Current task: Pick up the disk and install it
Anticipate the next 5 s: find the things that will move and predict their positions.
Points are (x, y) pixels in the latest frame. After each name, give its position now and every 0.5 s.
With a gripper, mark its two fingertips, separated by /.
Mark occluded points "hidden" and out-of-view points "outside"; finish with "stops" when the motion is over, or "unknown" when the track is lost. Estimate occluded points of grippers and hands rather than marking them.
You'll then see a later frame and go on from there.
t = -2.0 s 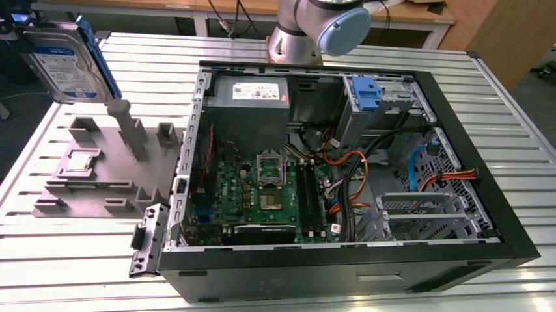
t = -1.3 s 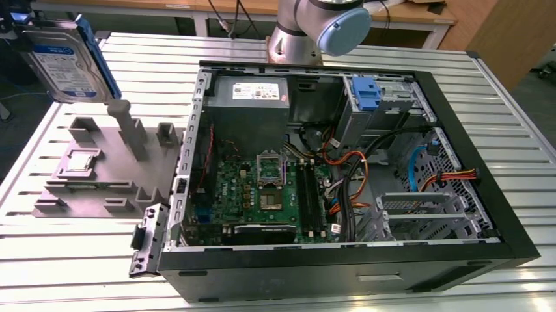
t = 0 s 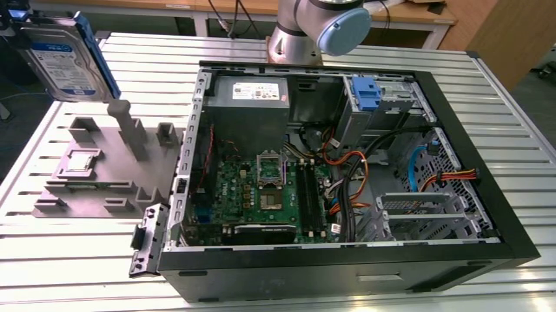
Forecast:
hard disk in blue caddy: (66, 57) (65, 56) (64, 54) (63, 53) (63, 52) (62, 51) (61, 50) (61, 49) (60, 47) stops
robot gripper: (23, 44)/(29, 32) (22, 43)/(28, 30) (21, 41)/(27, 29) (21, 40)/(26, 28) (20, 38)/(25, 26) (19, 37)/(24, 25) (18, 36)/(23, 24) (17, 35)/(22, 23) (16, 33)/(21, 21) stops

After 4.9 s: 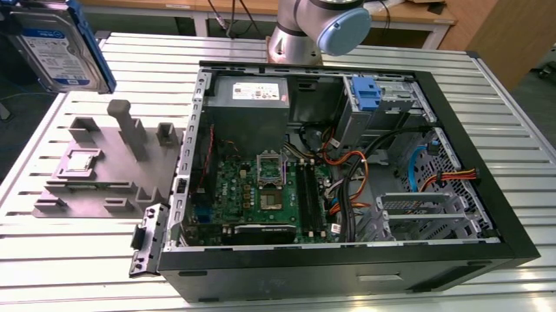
hard disk in blue caddy: (58, 45) (58, 44) (57, 43) (56, 41) (55, 40) (54, 38) (54, 37) (53, 35) (52, 34) stops
robot gripper: (14, 30)/(19, 18) (13, 29)/(18, 17) (12, 28)/(17, 16) (11, 26)/(16, 14) (10, 25)/(15, 13) (9, 23)/(14, 11) (8, 21)/(13, 9) (7, 19)/(12, 7) (6, 17)/(11, 5) stops

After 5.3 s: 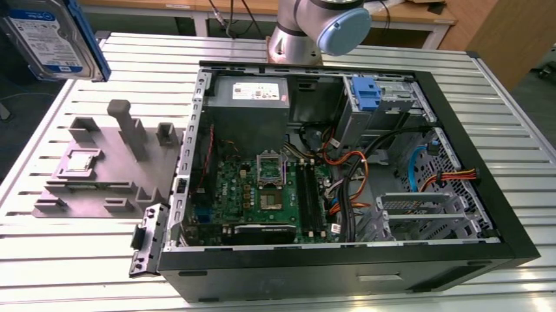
hard disk in blue caddy: (50, 29) (48, 28) (47, 26) (47, 25) (46, 23) (45, 22) (44, 20) (43, 19) (42, 17) (40, 14) (38, 11)

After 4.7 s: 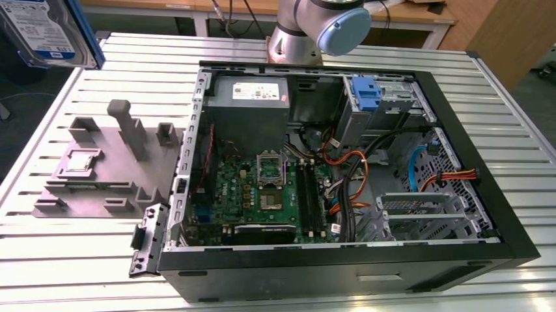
hard disk in blue caddy: (39, 13) (37, 9) (35, 5) (33, 3) (31, 1) (30, 0) (30, 0) (31, 0) (33, 0) stops

